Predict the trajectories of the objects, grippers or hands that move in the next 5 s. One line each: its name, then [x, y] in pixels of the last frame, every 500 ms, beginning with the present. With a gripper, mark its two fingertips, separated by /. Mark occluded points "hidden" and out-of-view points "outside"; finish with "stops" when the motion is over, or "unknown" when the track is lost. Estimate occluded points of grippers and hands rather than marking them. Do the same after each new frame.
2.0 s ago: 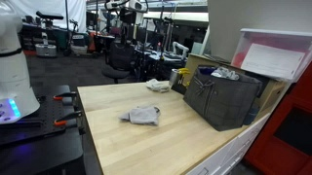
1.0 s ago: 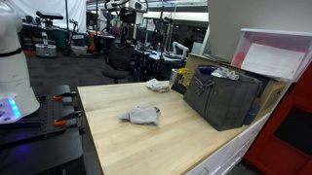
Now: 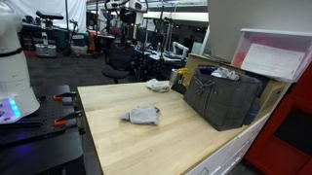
gripper: [128, 48]/[123, 45] [129, 52]/[124, 49] [135, 68]/[132, 63] [141, 83]/[138, 77] [144, 97]/[141, 90] [154, 108]/[151, 99] [156, 118]/[153, 108] [157, 127]/[155, 117] [157, 121]/[155, 111] [144, 117]/[145, 107] [135, 118]/[137, 108]

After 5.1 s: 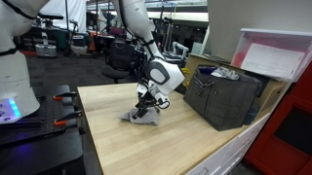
grey towel: [142, 116] [142, 115] [142, 115] [143, 114] [148, 116] [156, 123] [161, 135] stops
gripper: [134, 118]/[136, 108] [130, 113]/[132, 107] [130, 107]/[130, 106] [136, 105]/[136, 104] [166, 98]/[166, 98] [185, 97]/[185, 97] [193, 98]/[193, 98] [169, 98]/[171, 95] [145, 113]/[149, 107] [138, 124]/[142, 118] [139, 125]/[141, 123]

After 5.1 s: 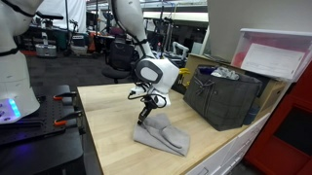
grey towel: [161, 135] [156, 126] [148, 105] [143, 109] [142, 110] [142, 110] [142, 110] [142, 110] [142, 110] [142, 109] [145, 103]
gripper: [140, 124]/[141, 122] [145, 105]/[145, 104] [139, 80]/[139, 79] [137, 75]/[135, 71] [137, 90]/[137, 82] [134, 94]/[135, 87] [130, 94]/[131, 88] [129, 94]/[130, 88] [129, 99]/[129, 94] [130, 98]/[131, 97] [137, 85]/[137, 85]

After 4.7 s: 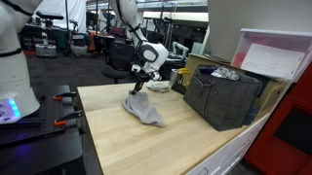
grey towel: [142, 109] [146, 98] [149, 90] [152, 89] [157, 103] [162, 118] [163, 122] [163, 122] [163, 122] [162, 121] [158, 115]
gripper: [133, 94]/[133, 93] [140, 77]/[140, 76] [141, 62]/[141, 61] [163, 67]/[164, 66] [170, 81]/[173, 76] [149, 84]/[155, 79] [140, 102]/[144, 96] [145, 113]/[149, 107] [143, 113]/[147, 109] [143, 112]/[144, 110] [142, 99]/[143, 99]

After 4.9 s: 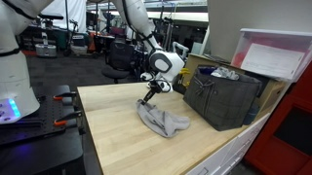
grey towel: [161, 120] [147, 102] [139, 88] [135, 78] [145, 82] [138, 80] [132, 78] [131, 74] [152, 87] [156, 101] [141, 111]
gripper: [143, 105]/[143, 104] [138, 79]/[138, 79] [135, 61]/[135, 60] [137, 49]/[137, 48] [151, 51]/[151, 51] [166, 61]/[167, 61] [144, 44]/[145, 43] [136, 34]/[136, 34] [160, 48]/[160, 48] [160, 51]/[161, 50] [138, 42]/[140, 34]

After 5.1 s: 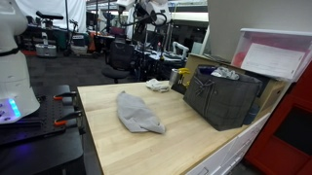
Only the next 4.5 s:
grey towel: [137, 114] [137, 114] [137, 114] [137, 114] [137, 114] [138, 114] [138, 114] [140, 115] [152, 116] [159, 113]
gripper: [134, 42]/[137, 33] [141, 69]/[146, 58] [147, 96]/[152, 88] [149, 117]/[155, 109] [155, 131]/[162, 122] [160, 133]/[165, 126] [161, 131]/[162, 130] [167, 124]/[167, 124] [183, 109]/[184, 109] [190, 98]/[191, 98]

